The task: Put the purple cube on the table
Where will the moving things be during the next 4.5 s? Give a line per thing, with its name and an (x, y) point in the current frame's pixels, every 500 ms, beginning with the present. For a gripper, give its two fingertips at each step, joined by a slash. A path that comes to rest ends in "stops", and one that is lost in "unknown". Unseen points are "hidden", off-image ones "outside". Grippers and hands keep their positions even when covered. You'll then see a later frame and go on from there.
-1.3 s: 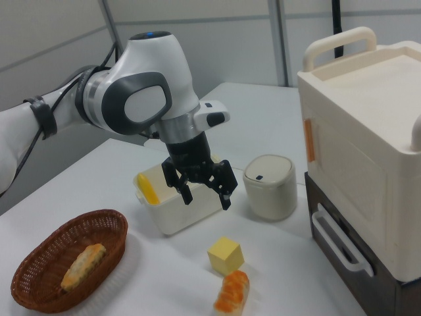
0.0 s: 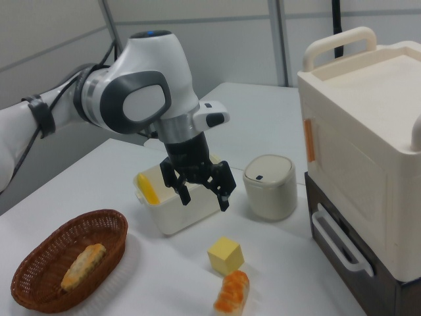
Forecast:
purple cube: hidden hidden hidden hidden hidden hidden hidden hidden (191, 267) (200, 274)
gripper: (224, 208)/(189, 203) (219, 216)/(182, 208) (256, 293)/(212, 279) outside outside outside outside (217, 276)/(193, 273) (205, 255)/(168, 252) (213, 219)/(177, 217)

